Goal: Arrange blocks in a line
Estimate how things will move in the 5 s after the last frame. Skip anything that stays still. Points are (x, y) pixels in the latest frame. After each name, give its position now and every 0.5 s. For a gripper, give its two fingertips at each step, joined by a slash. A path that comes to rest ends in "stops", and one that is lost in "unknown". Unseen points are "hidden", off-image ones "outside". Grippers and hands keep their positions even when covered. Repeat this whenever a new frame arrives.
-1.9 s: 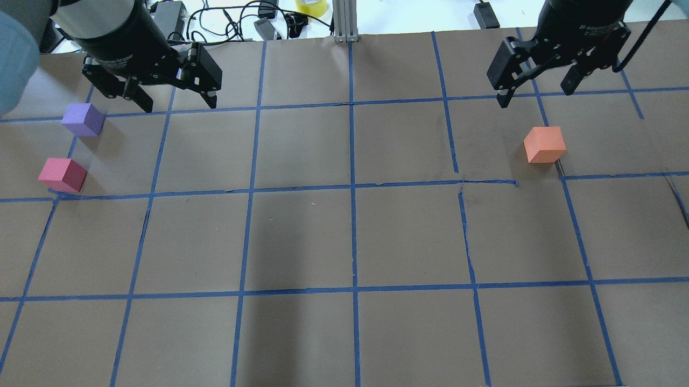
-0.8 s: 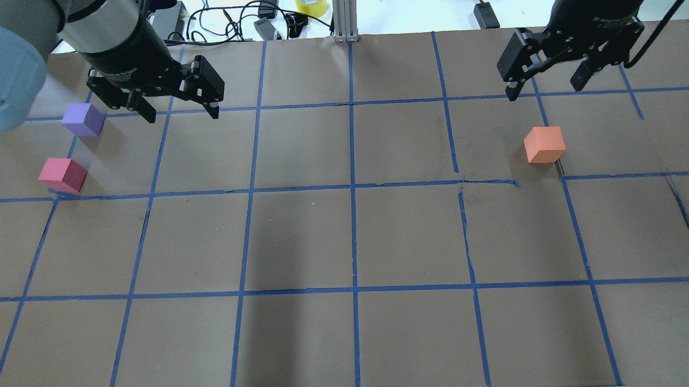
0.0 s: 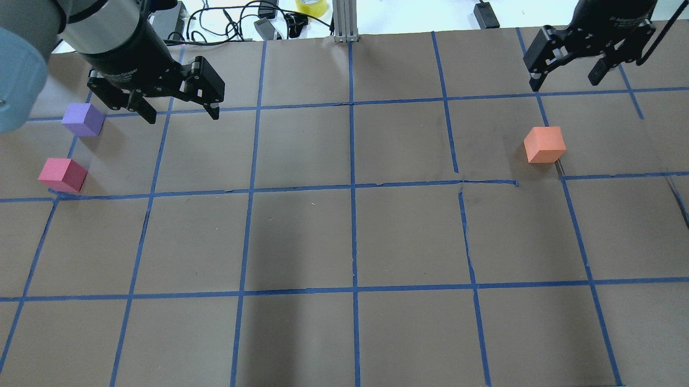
orange block: (545, 144) (545, 144) (545, 144) (545, 144) (544, 141) (540, 136) (482, 121) (392, 126) (341, 138) (327, 151) (326, 155)
robot's right gripper: (536, 87)/(590, 82) (552, 93)/(597, 92) (540, 112)/(579, 110) (529, 135)/(566, 134) (528, 145)/(556, 143) (528, 136)/(551, 135) (467, 113)/(491, 112) (370, 117)/(394, 117) (328, 135)/(351, 136) (316, 150)/(339, 152) (313, 153)/(335, 155)

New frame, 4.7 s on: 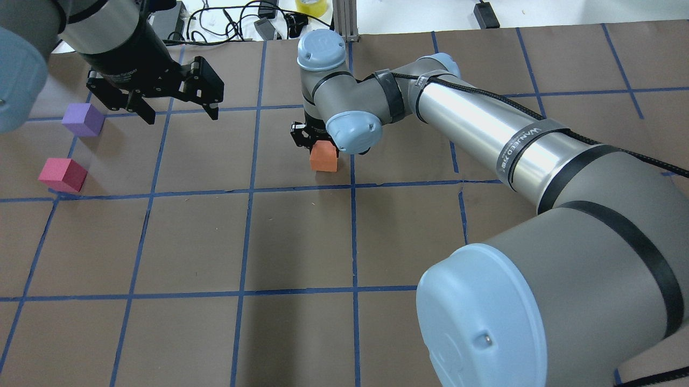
robot's left gripper: (157, 120)/(214, 115) (161, 126)/(218, 121) (161, 126)/(218, 122) (160, 126)/(217, 122) (160, 126)/(217, 122) (158, 126)/(216, 122) (164, 127)/(219, 122) (204, 132)/(248, 128) (230, 137)/(268, 131) (281, 130)/(318, 123) (313, 142)/(349, 137)
robot's right gripper: (314, 152)/(337, 154) (313, 154)/(335, 155) (319, 153)/(341, 154) (323, 156)/(345, 156) (326, 157)/(349, 156) (321, 146)/(358, 145) (372, 115)/(413, 116) (435, 103)/(484, 104) (451, 116)/(510, 115) (454, 121)/(515, 118) (456, 130)/(517, 127)

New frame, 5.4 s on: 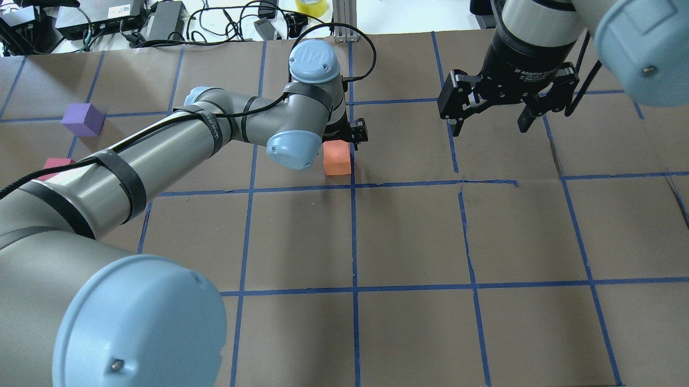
orange block: (337, 157) (337, 157) (337, 157) (334, 157) (294, 140) (214, 119) (151, 122) (88, 124) (60, 125) (56, 125) (51, 125)
robot's left gripper: (318, 150)/(354, 146) (319, 157)/(354, 153) (319, 158)/(350, 155) (324, 156)/(344, 154) (285, 139)/(305, 136) (203, 118)/(223, 116) (114, 115)/(135, 115) (66, 119)/(89, 122) (53, 119)/(76, 121) (55, 130)/(77, 131) (45, 125)/(68, 127)

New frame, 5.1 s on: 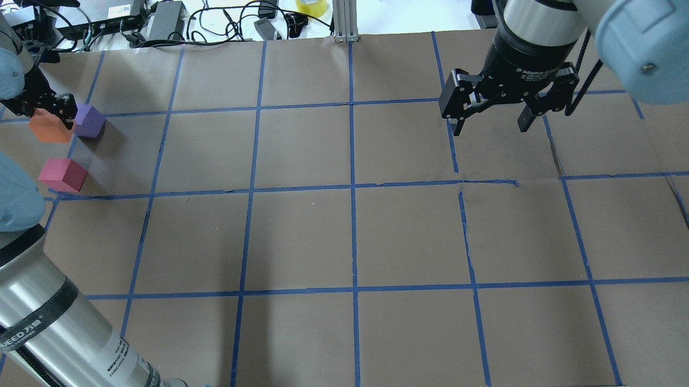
orange block: (51, 125) (63, 133) (76, 138) (77, 144) (73, 148) stops
robot's left gripper: (45, 126)/(68, 127) (57, 136)/(79, 137) (69, 138)/(89, 139) (70, 141)/(89, 141) (70, 151)/(89, 151) (66, 146)/(89, 145) (55, 134)/(87, 133) (35, 110)/(75, 110) (41, 87)/(94, 86) (137, 100)/(192, 94) (171, 103)/(228, 104)
robot's right gripper: (457, 130)/(518, 127) (457, 131)/(518, 128) (457, 131)/(518, 128) (458, 130)/(519, 127) (457, 130)/(518, 128) (457, 131)/(518, 128) (459, 134)/(520, 130) (459, 134)/(520, 130) (462, 134)/(523, 130) (467, 132)/(529, 128) (468, 138)/(531, 133)

